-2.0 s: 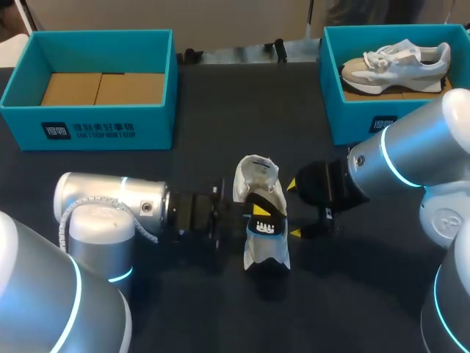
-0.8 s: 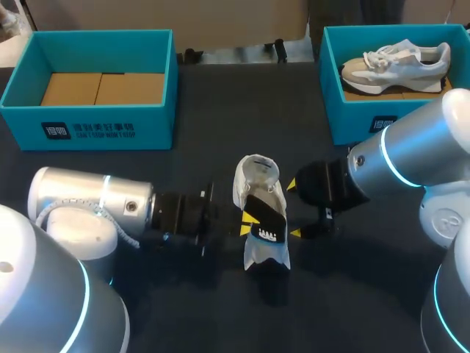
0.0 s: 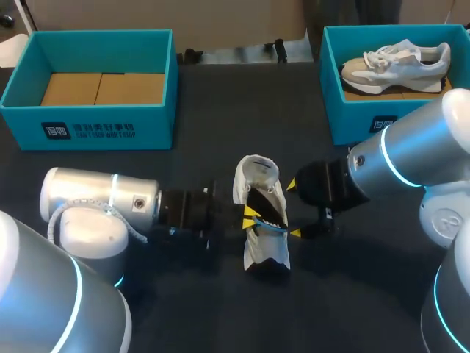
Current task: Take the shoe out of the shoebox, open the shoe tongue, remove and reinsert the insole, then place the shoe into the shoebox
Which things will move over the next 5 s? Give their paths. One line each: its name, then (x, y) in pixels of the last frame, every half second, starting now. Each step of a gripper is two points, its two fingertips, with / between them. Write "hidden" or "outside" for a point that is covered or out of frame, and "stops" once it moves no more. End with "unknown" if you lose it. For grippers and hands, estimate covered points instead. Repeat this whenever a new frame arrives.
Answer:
robot's left gripper: (259, 219)/(258, 220) (263, 222)/(263, 226) (264, 224)/(264, 225) (267, 218)/(266, 228) (266, 228)/(266, 230) (266, 222)/(266, 224) (266, 218)/(265, 230) (266, 227)/(266, 228) (263, 219)/(262, 220) (267, 220)/(265, 229) (265, 226)/(265, 228)

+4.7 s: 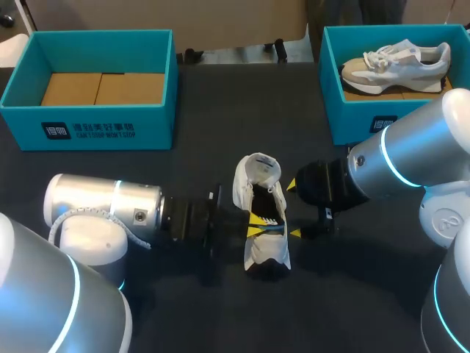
robot's left gripper: (265, 225)/(265, 227) (265, 223)/(265, 225) (269, 217)/(267, 232) (261, 208)/(258, 226) (253, 187)/(241, 219) (253, 169)/(230, 207) (256, 169)/(228, 203) (255, 169)/(222, 199) (262, 166)/(224, 189) (260, 171)/(227, 180) (246, 175)/(244, 175)
robot's right gripper: (295, 232)/(291, 194) (295, 232)/(291, 194) (295, 232)/(291, 194) (295, 232)/(291, 194) (295, 232)/(291, 194) (296, 231)/(294, 192) (321, 217)/(321, 180) (346, 198)/(342, 162) (373, 173)/(370, 138) (378, 169)/(375, 133) (378, 169)/(375, 133)

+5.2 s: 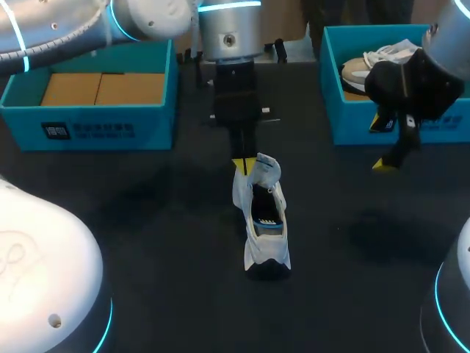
robot's left gripper: (246, 175)/(246, 175) (246, 186)/(246, 186) (256, 210)/(256, 210) (261, 206)/(260, 206) (265, 211)/(264, 211) (263, 218)/(263, 218) (267, 219)/(266, 219) (269, 227)/(268, 227) (266, 237)/(265, 237) (270, 237)/(269, 237) (266, 244)/(265, 244)

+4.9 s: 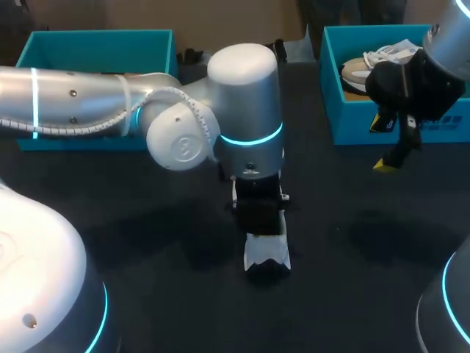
robot's left gripper: (266, 242)/(266, 242) (269, 245)/(268, 245) (270, 229)/(270, 229) (266, 214)/(265, 213) (270, 210)/(250, 209) (277, 208)/(237, 206) (278, 201)/(238, 199) (277, 195)/(237, 193) (273, 174)/(233, 171) (274, 160)/(234, 158) (269, 161)/(242, 158)

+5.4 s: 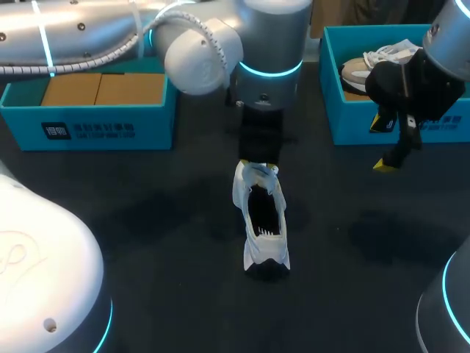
robot's left gripper: (265, 168)/(249, 166) (266, 176)/(253, 174) (266, 183)/(256, 182) (267, 181)/(250, 178) (268, 185)/(258, 184) (260, 199)/(255, 199) (266, 202)/(251, 202) (271, 203)/(256, 205) (270, 210)/(255, 212) (265, 196)/(243, 201) (268, 191)/(227, 201)

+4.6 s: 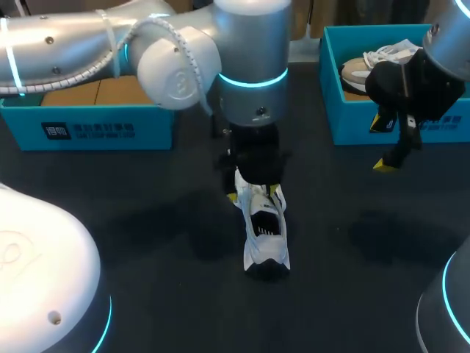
robot's left gripper: (266, 193)/(237, 200) (269, 192)/(229, 204) (253, 187)/(222, 213) (243, 192)/(229, 228) (250, 210)/(253, 251) (261, 222)/(263, 263) (264, 233)/(265, 273) (269, 239)/(269, 274) (267, 253)/(268, 272) (265, 266)/(265, 274) (261, 251)/(260, 259)

